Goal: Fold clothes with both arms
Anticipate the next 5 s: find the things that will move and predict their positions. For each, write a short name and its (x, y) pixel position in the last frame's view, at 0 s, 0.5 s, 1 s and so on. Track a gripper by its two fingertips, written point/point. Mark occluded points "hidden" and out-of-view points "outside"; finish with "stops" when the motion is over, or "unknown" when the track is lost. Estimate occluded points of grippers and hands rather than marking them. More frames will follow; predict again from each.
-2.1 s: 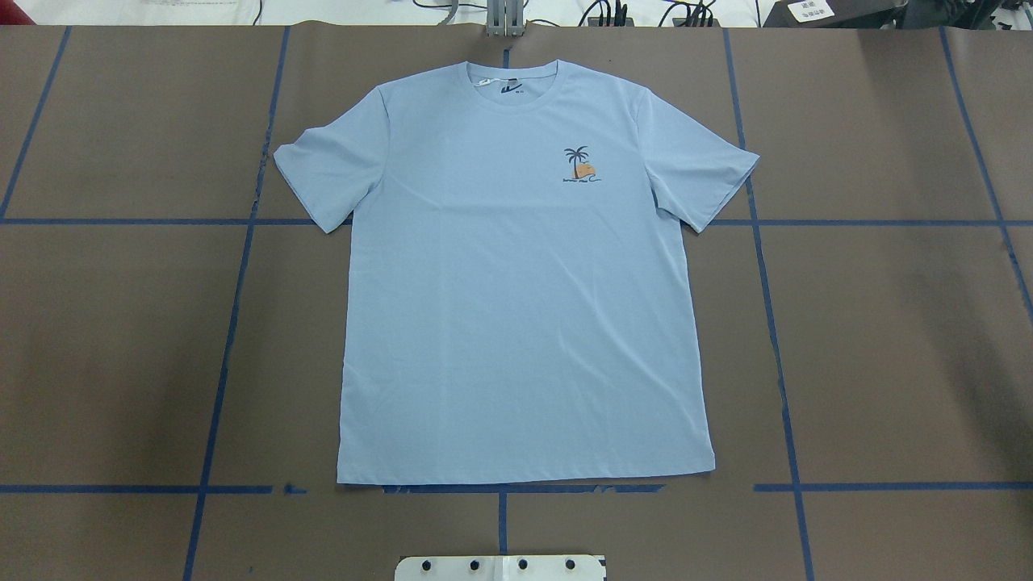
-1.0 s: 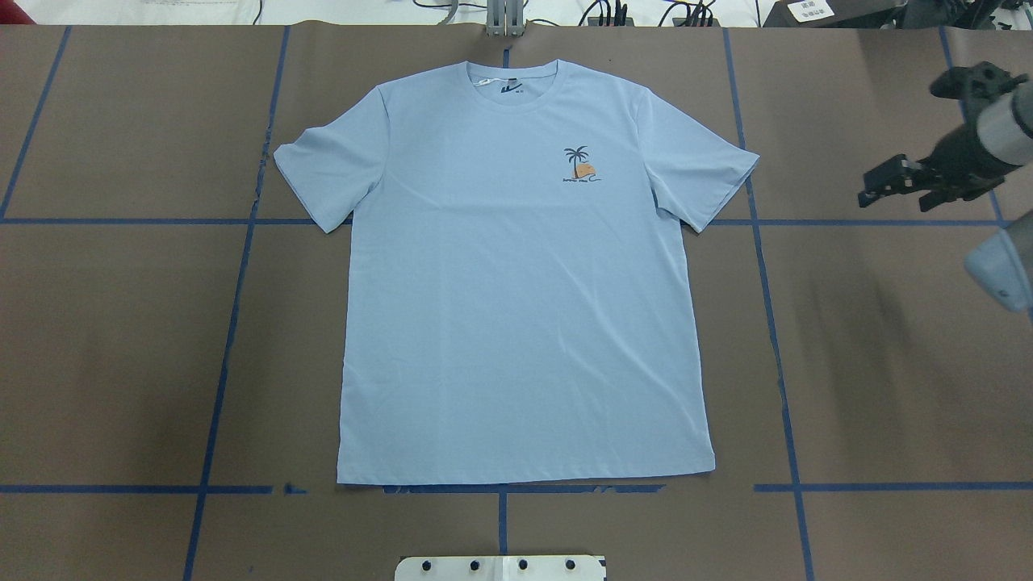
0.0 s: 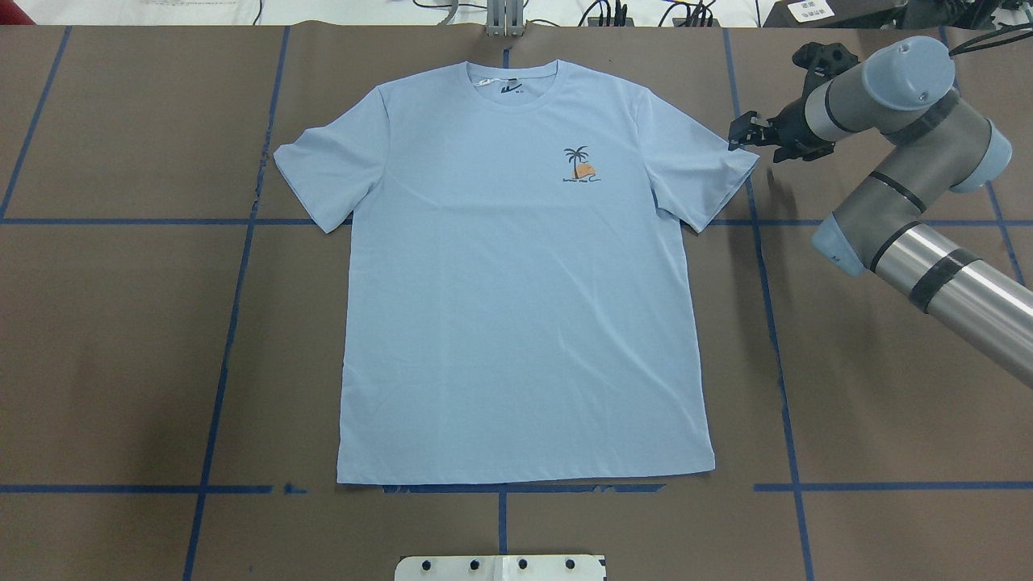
robot's left gripper: outside outside outside outside outside (91, 147)/(142, 148) (224, 146)/(267, 141) (266, 154)/(301, 149) (265, 155)/(295, 150) (269, 156)/(291, 153) (279, 159)/(289, 158)
robot's right gripper: (730, 145)/(773, 157) (738, 154)/(756, 159) (705, 157)/(706, 157) (605, 143)/(606, 143) (563, 123)/(586, 133) (588, 154)/(637, 177) (641, 186)/(690, 210) (648, 190)/(697, 214) (647, 196)/(695, 219) stops

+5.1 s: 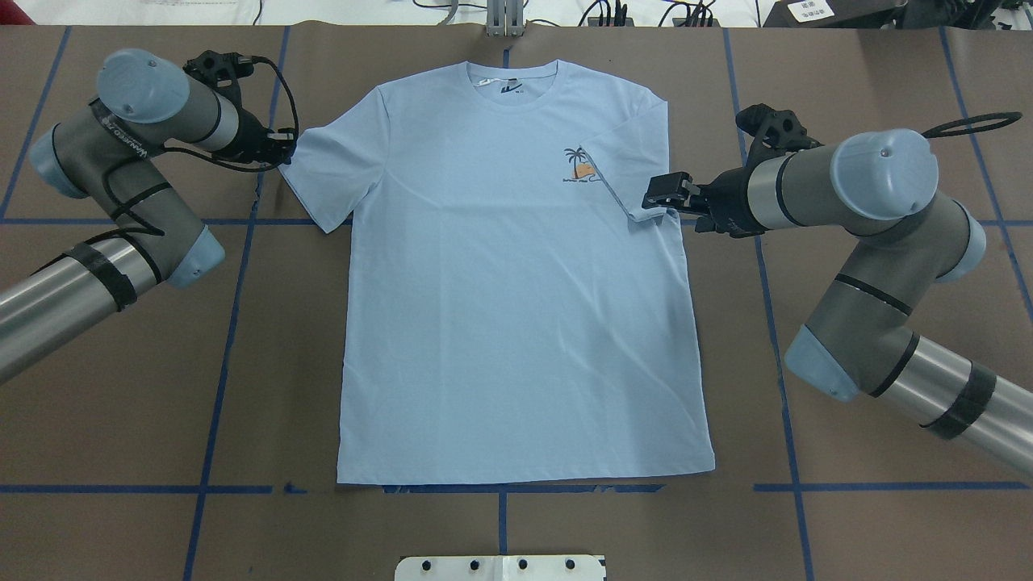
robot's left gripper: (280, 160)/(289, 159) (289, 157)/(290, 157) (329, 142)/(330, 142) (393, 162)/(394, 162) (424, 157)/(424, 157) (441, 164)/(456, 158) (410, 212)/(451, 194) (373, 259)/(413, 243) (367, 268)/(408, 251) stops
robot's right gripper: (645, 202)/(694, 223) (646, 201)/(695, 222) (647, 201)/(695, 223) (651, 204)/(699, 225) (654, 206)/(702, 227) (655, 207)/(703, 228) (645, 253)/(693, 282) (651, 401)/(707, 431) (673, 462)/(725, 496) (696, 447)/(739, 476) (684, 446)/(728, 474)

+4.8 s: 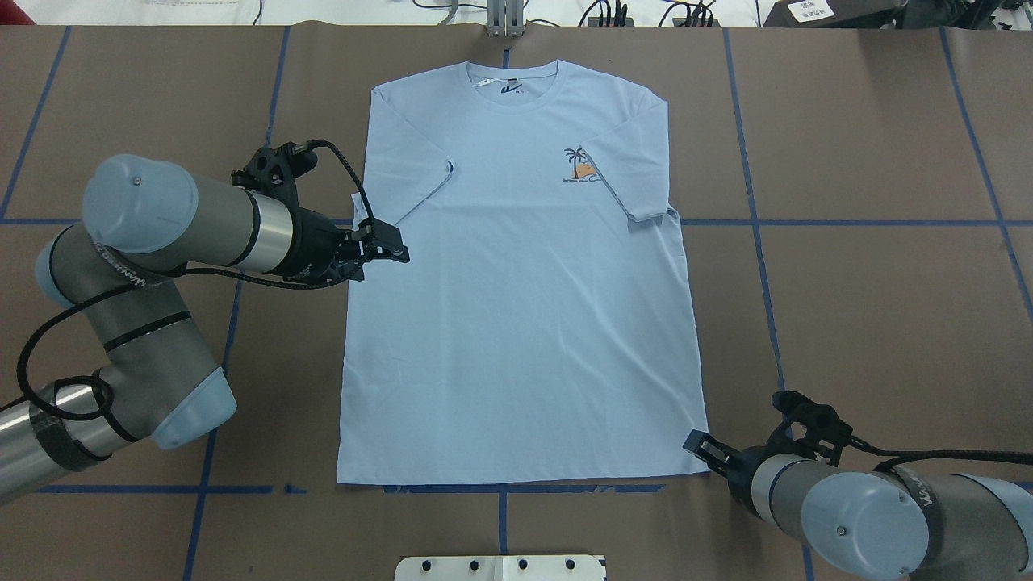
light blue t-shirt: (521, 282) (521, 282) (521, 282) (521, 282) (521, 282) (521, 282) (521, 282) (521, 282) (521, 282) (523, 314) (523, 336)
robot's left gripper: (365, 271)/(407, 255) (365, 272)/(406, 255) (365, 272)/(407, 256) (365, 302)/(406, 283) (344, 417)/(390, 398) (323, 468)/(368, 450) (328, 488)/(356, 478) (344, 487)/(345, 487) (350, 486)/(350, 486) (333, 522)/(334, 521) (331, 536)/(332, 536)
robot's right gripper: (694, 446)/(737, 474) (674, 444)/(715, 471) (707, 452)/(713, 456) (705, 456)/(706, 456) (708, 454)/(709, 455) (709, 454)/(710, 454) (708, 450)/(709, 451) (710, 445)/(711, 446) (711, 441)/(712, 442) (726, 479)/(727, 479) (745, 486)/(746, 487)

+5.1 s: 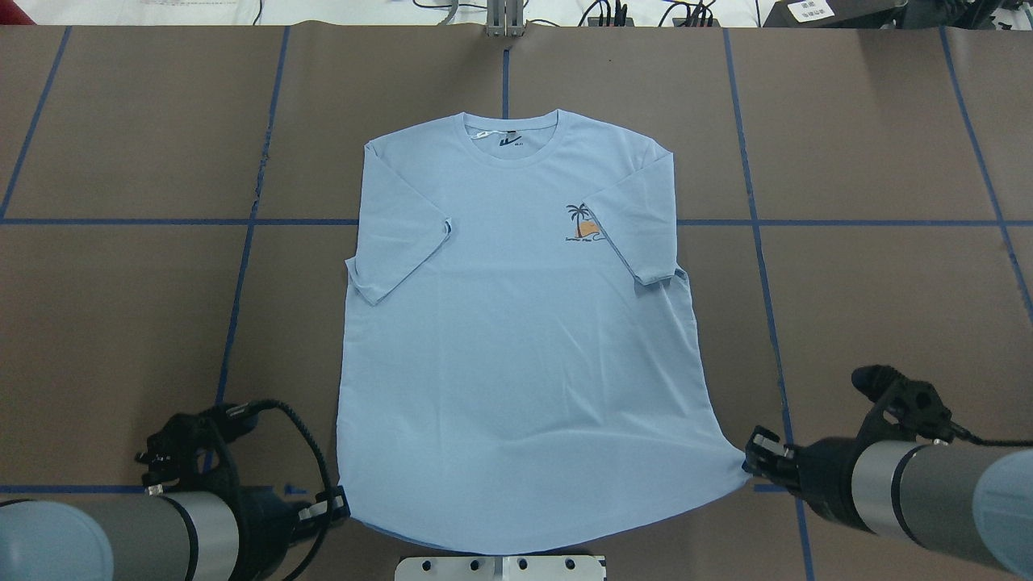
light blue t-shirt: (523, 341) (521, 285) (515, 243) (514, 228) (517, 221) (525, 209) stops
robot's left gripper: (337, 516)/(338, 516) (351, 321)/(351, 321) (337, 185)/(337, 185) (342, 151)/(342, 151) (351, 148)/(351, 148) (354, 148)/(354, 147) (352, 148)/(356, 146) (348, 146)/(359, 142) stops
robot's right gripper: (745, 463)/(746, 464) (691, 305)/(692, 305) (668, 185)/(669, 186) (660, 139)/(660, 139) (662, 136)/(663, 136) (675, 122)/(675, 122) (684, 127)/(685, 127) (685, 123)/(693, 126) (688, 129)/(702, 133) (702, 211)/(724, 222) (687, 243)/(711, 256)

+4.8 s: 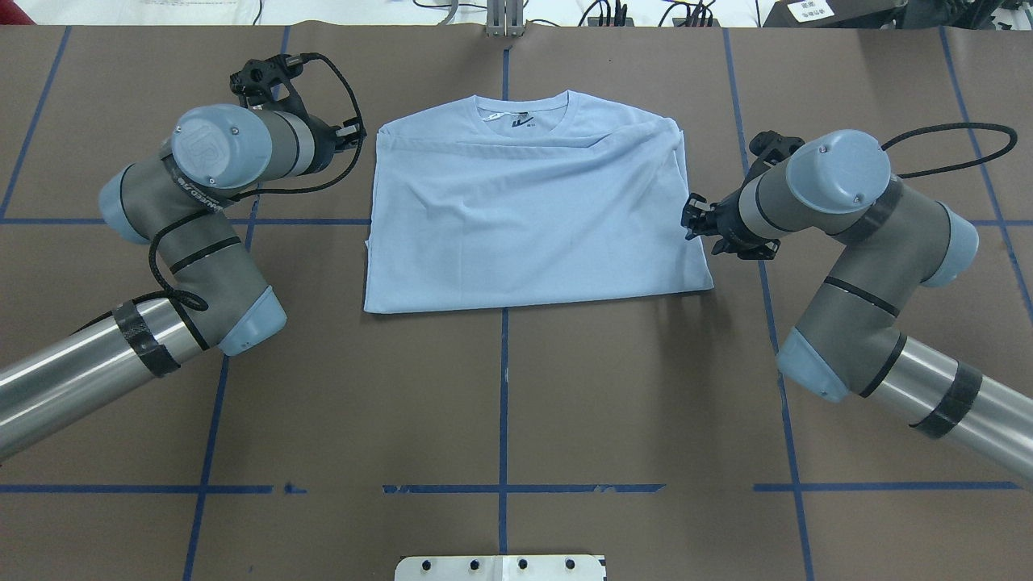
light blue t-shirt: (531, 207) (531, 207) (531, 207) (531, 207) (534, 209) (617, 282) (646, 349) (650, 379) stops
robot's left gripper: (341, 145)/(353, 140) (341, 145)/(352, 140) (341, 144)/(352, 140) (341, 144)/(352, 140) (344, 144)/(356, 138) (370, 165)/(382, 159) (414, 223)/(427, 214) (440, 333)/(459, 320) (435, 376)/(459, 362) (432, 348)/(454, 336) (430, 341)/(452, 330)
robot's right gripper: (689, 234)/(713, 248) (687, 255)/(711, 268) (687, 267)/(714, 281) (693, 273)/(716, 285) (706, 283)/(707, 283) (783, 386)/(784, 387) (777, 546)/(780, 547) (722, 491)/(779, 516) (712, 349)/(769, 387) (712, 334)/(767, 371) (712, 333)/(767, 371)

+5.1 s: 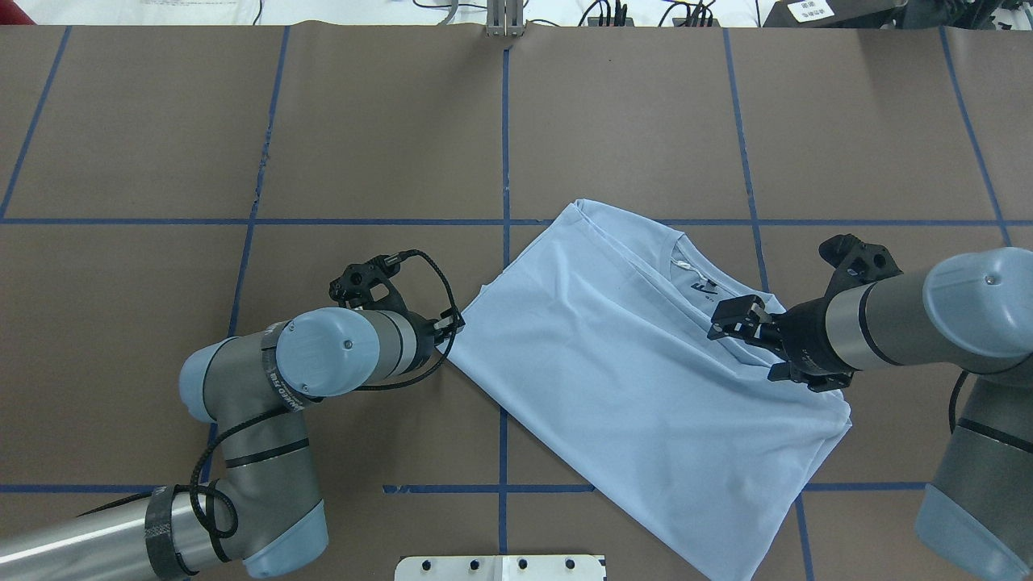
light blue t-shirt: (650, 379) (622, 363) (593, 346) (565, 330) (515, 273) (502, 254) stops
robot's left gripper: (430, 341)/(452, 330) (440, 334)/(443, 332) (409, 267)/(410, 266) (383, 182)/(384, 181) (382, 103)/(383, 102) (396, 90)/(396, 89) (397, 97)/(408, 92) (381, 119)/(394, 113) (384, 136)/(398, 130) stops
robot's right gripper: (712, 333)/(767, 371) (711, 334)/(767, 371) (709, 332)/(764, 369) (696, 315)/(750, 352) (688, 295)/(741, 333) (669, 276)/(720, 313) (611, 262)/(663, 300) (574, 292)/(625, 326) (570, 326)/(622, 357) (574, 340)/(622, 367) (579, 349)/(623, 374)

